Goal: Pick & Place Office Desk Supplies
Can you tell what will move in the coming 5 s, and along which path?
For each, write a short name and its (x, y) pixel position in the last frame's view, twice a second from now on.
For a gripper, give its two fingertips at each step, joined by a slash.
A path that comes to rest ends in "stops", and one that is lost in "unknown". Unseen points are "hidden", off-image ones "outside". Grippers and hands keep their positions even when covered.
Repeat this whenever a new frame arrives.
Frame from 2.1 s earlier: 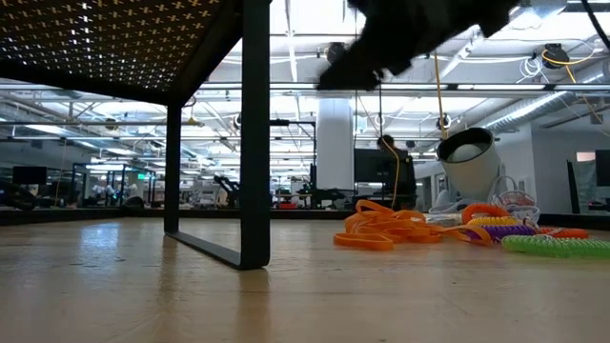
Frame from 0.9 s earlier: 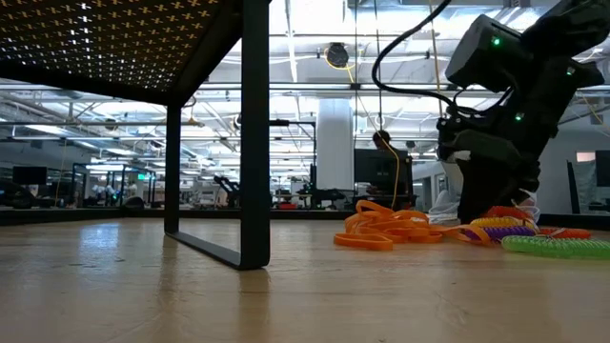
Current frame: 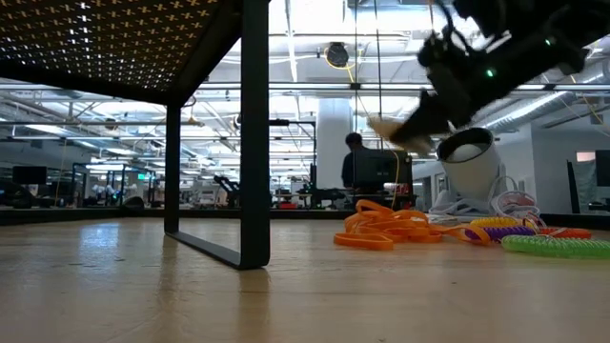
pale yellow wrapped packet: (400, 135) (355, 68) (338, 66) (331, 66) (331, 66) (307, 41) (273, 6) hidden hidden hidden hidden
robot's left gripper: (248, 1)/outside (310, 35)/outside (319, 61)/(331, 26) (318, 64)/(327, 37) (319, 59)/(324, 46) (303, 36)/(304, 31) outside outside outside outside outside
robot's right gripper: (394, 137)/(397, 138) (347, 69)/(350, 69) (331, 64)/(335, 62) (323, 69)/(328, 67) (323, 68)/(328, 66) (342, 65)/(350, 66) (372, 74)/(379, 76) (373, 75)/(380, 78) (372, 72)/(379, 74) stops

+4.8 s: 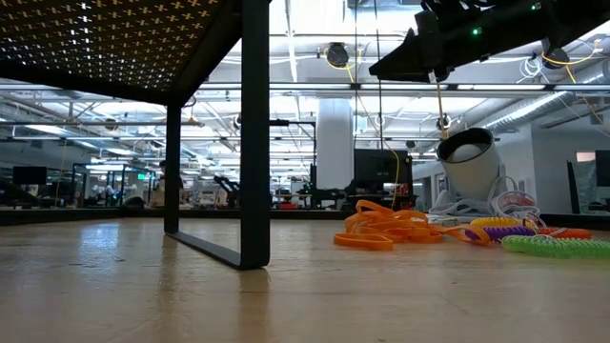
robot's left gripper: outside outside outside outside outside (189, 21)/(178, 0) (167, 43)/(157, 23) (172, 73)/(166, 54) stops
robot's right gripper: (372, 70)/(379, 74) (372, 70)/(379, 74) (373, 75)/(380, 78) (374, 78)/(381, 80) (372, 86)/(377, 91) (373, 86)/(376, 93) (385, 137)/(390, 140) (436, 198)/(437, 206) (440, 215)/(443, 214) (430, 194)/(434, 192) (438, 219)/(441, 212)

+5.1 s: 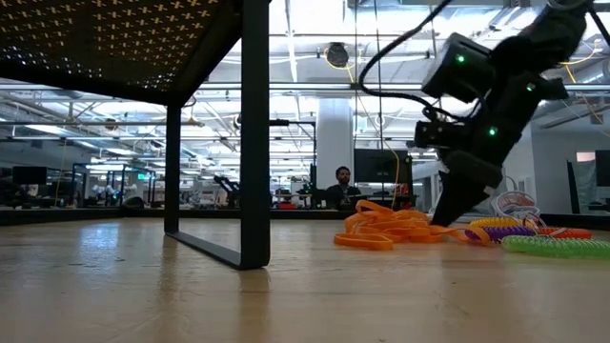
yellow and white wrapped packet: (429, 219) (429, 219) (426, 218) (367, 148) (334, 99) (323, 79) (323, 75) (323, 71) (322, 72) (320, 74) (310, 60)
robot's left gripper: (172, 76)/(168, 58) (172, 77)/(168, 58) (172, 77)/(168, 58) (177, 55)/(172, 32) (199, 48)/(195, 18) (250, 67)/(253, 40) (292, 78)/(299, 53) (309, 77)/(316, 51) (307, 79)/(315, 55) (310, 72)/(313, 61) (289, 50)/(290, 44)
robot's right gripper: (436, 224)/(440, 217) (445, 238)/(446, 232) (429, 226)/(429, 223) (381, 167)/(383, 166) (351, 108)/(355, 107) (334, 95)/(338, 91) (335, 96)/(338, 92) (335, 96)/(338, 93) (335, 96)/(338, 92) (335, 96)/(338, 92) (333, 81)/(338, 82)

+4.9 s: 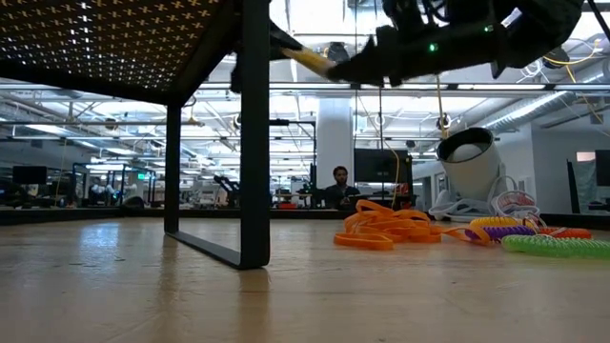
robot's left gripper: (300, 56)/(301, 51) (230, 12)/(231, 6) outside outside outside outside outside outside outside outside outside

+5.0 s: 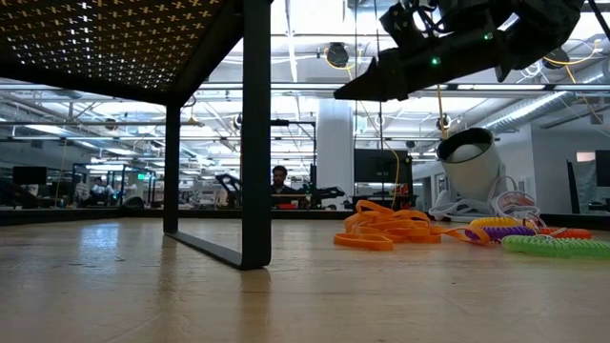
orange spiral coil keychain: hidden hidden hidden hidden hidden hidden hidden (522, 225) (508, 225) (458, 180) (394, 54)
robot's left gripper: outside outside (163, 46)/(165, 35) (158, 78)/(153, 66) (147, 104)/(139, 96) (151, 111)/(145, 104) stops
robot's right gripper: (338, 94)/(342, 93) (338, 101)/(342, 102) (338, 101)/(342, 103) (336, 102)/(339, 106) (355, 94)/(356, 99) (395, 133)/(390, 138) (529, 196)/(520, 198) (518, 221)/(519, 222) (503, 230)/(505, 229) (445, 190)/(445, 190) (384, 49)/(384, 49)

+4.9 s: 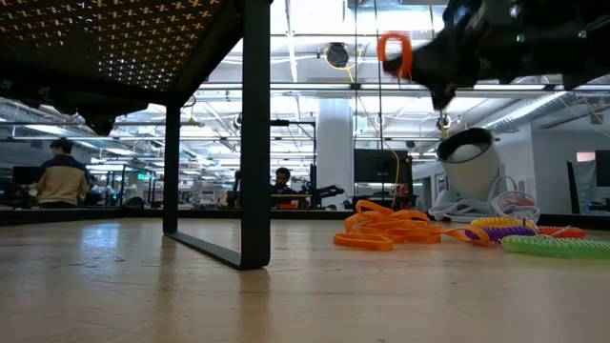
orange spiral coil keychain: (395, 55) (391, 50) (364, 40) (311, 27) hidden hidden hidden hidden hidden hidden (266, 16)
robot's left gripper: (151, 110)/(146, 103) (151, 110)/(146, 103) (156, 82)/(150, 73) (158, 43)/(153, 31) (199, 46)/(195, 20) (266, 39)/(260, 29) (270, 25)/(267, 21) (261, 26)/(261, 26) (262, 34)/(260, 28) (262, 37)/(261, 26) (264, 23)/(261, 9)
robot's right gripper: (384, 69)/(384, 70) (382, 56)/(381, 57) (360, 44)/(360, 45) (304, 50)/(304, 50) (252, 34)/(252, 35) (246, 38)/(247, 39) (246, 45)/(246, 46) (245, 38)/(245, 39) (245, 36)/(245, 37) (246, 25)/(246, 25) (248, 18)/(248, 18)

